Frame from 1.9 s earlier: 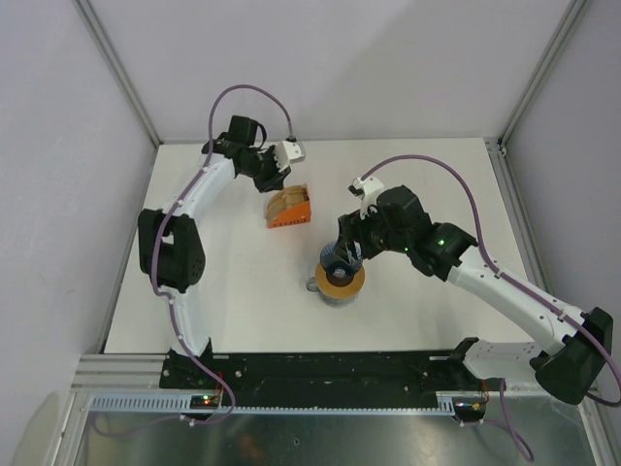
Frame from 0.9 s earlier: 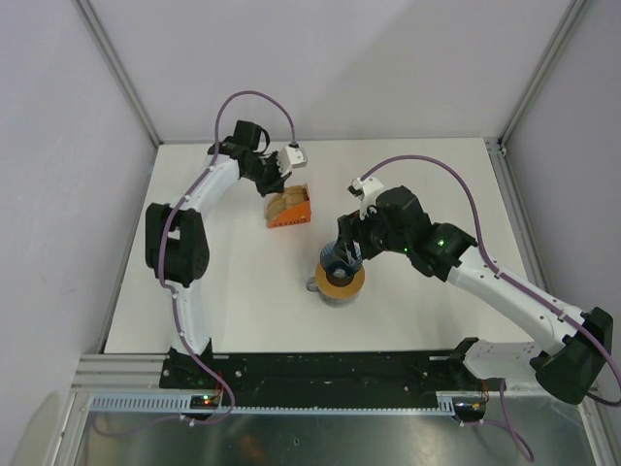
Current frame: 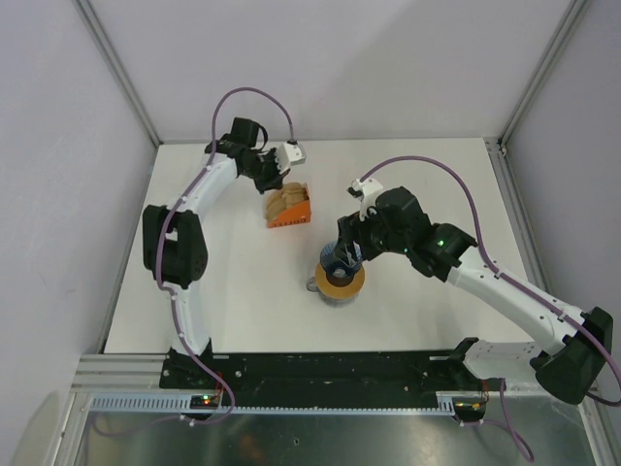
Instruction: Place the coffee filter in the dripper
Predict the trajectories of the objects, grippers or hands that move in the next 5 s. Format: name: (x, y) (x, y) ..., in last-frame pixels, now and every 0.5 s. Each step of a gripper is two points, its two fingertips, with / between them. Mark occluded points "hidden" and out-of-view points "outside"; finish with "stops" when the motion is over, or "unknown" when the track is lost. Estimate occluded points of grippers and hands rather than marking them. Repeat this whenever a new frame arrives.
brown paper coffee filter: (285, 196) (282, 187) (278, 174) (276, 159) (283, 160) (286, 173) (284, 175) (285, 175) (286, 174) (282, 173) (278, 172)
robot's left gripper: (282, 187)/(282, 187) (279, 176)/(279, 176) (273, 164)/(273, 164) (271, 155)/(271, 155) (273, 154)/(273, 154) (272, 169)/(272, 169) (275, 171)/(275, 171) (275, 171)/(275, 171) (276, 171)/(276, 171) stops
robot's right gripper: (334, 252)/(354, 240) (334, 252)/(354, 240) (334, 252)/(354, 240) (334, 251)/(354, 239) (323, 227)/(346, 215) (268, 226)/(297, 211) (275, 208)/(303, 198) (277, 200)/(301, 193) (279, 199)/(299, 192) (285, 193)/(301, 188) (285, 190)/(298, 186)

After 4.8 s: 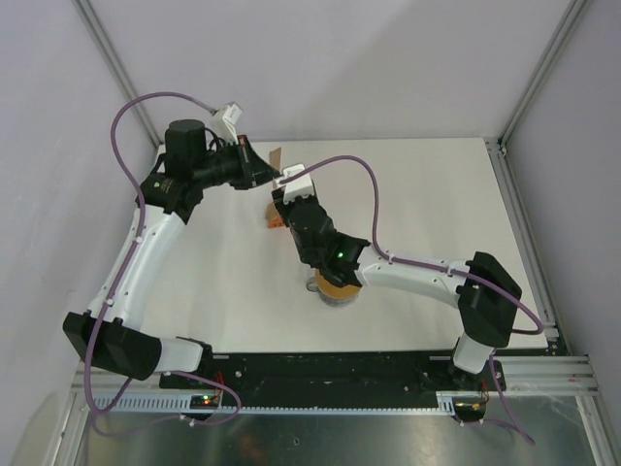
brown paper coffee filter: (277, 172) (281, 173) (281, 176) (289, 187) (343, 184) (351, 229) (349, 247) (348, 252) stops
robot's left gripper: (279, 173)/(279, 173) (280, 173)/(280, 173) (281, 174)/(281, 174) (272, 174)/(288, 176) (269, 170)/(286, 181) (281, 193)/(288, 223) (329, 239)/(313, 277) (343, 246)/(328, 271) (331, 264)/(331, 265) (328, 262)/(328, 262) (324, 266)/(324, 266)
robot's right gripper: (286, 190)/(300, 186) (277, 192)/(292, 186) (287, 186)/(290, 185) (299, 186)/(299, 186) (354, 183)/(354, 183) (355, 235)/(355, 235) (360, 251)/(360, 251) (353, 255)/(353, 255) (357, 255)/(357, 255) (363, 252)/(363, 252) (360, 248)/(360, 248)

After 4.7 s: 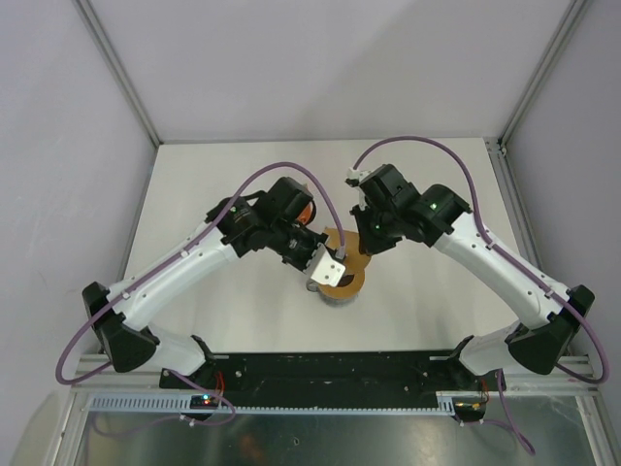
robot's left gripper: (326, 261)/(326, 261) (325, 267)/(325, 267) (325, 269)/(325, 269) (329, 261)/(322, 274) (333, 246)/(322, 269) (275, 197)/(287, 230) (251, 214)/(276, 230) (250, 207)/(275, 224) (253, 208)/(277, 225) stops
robot's right gripper: (362, 250)/(362, 250) (359, 251)/(361, 250) (359, 251)/(367, 248) (357, 253)/(367, 248) (355, 233)/(368, 228) (339, 246)/(339, 246) (340, 257)/(340, 257) (342, 270)/(342, 270) (341, 271)/(341, 271) (337, 262)/(337, 262) (340, 263)/(340, 263)

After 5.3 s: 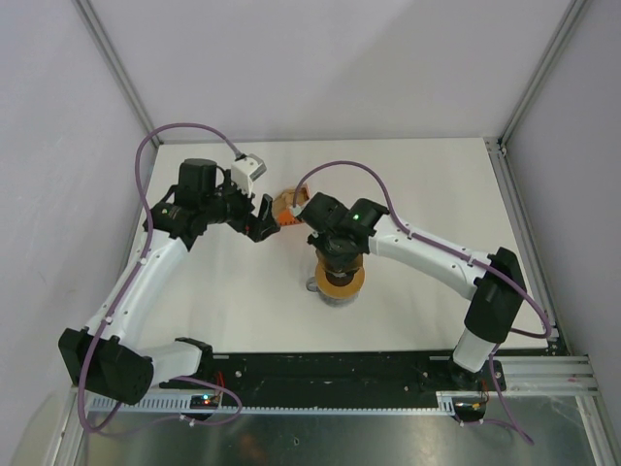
robot's left gripper: (255, 209)/(279, 226) (262, 211)/(283, 229) (264, 212)/(284, 230) (264, 212)/(285, 230) (266, 213)/(286, 231) (303, 235)/(317, 253) (314, 243)/(328, 261) (311, 248)/(326, 266) (310, 248)/(325, 266) (314, 233)/(329, 253) (288, 193)/(310, 212)
robot's right gripper: (337, 265)/(342, 261) (334, 260)/(344, 251) (336, 249)/(346, 240) (357, 242)/(367, 236) (352, 245)/(357, 242) (350, 247)/(360, 242) (349, 252)/(360, 246) (351, 257)/(362, 251) (351, 258)/(362, 252) (349, 247)/(363, 241) (370, 220)/(400, 211)

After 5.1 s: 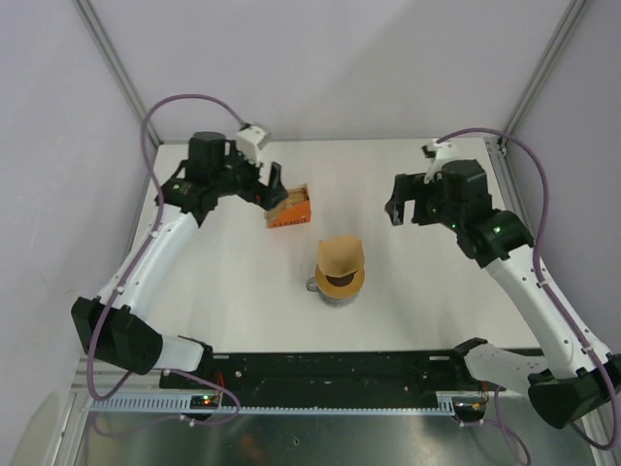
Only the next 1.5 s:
robot's left gripper: (262, 178)/(288, 194) (182, 206)/(215, 206) (182, 221)/(212, 216) (189, 231)/(219, 227)
robot's right gripper: (387, 207)/(421, 201) (435, 218)/(468, 226) (438, 234)/(469, 244) (441, 235)/(470, 245)

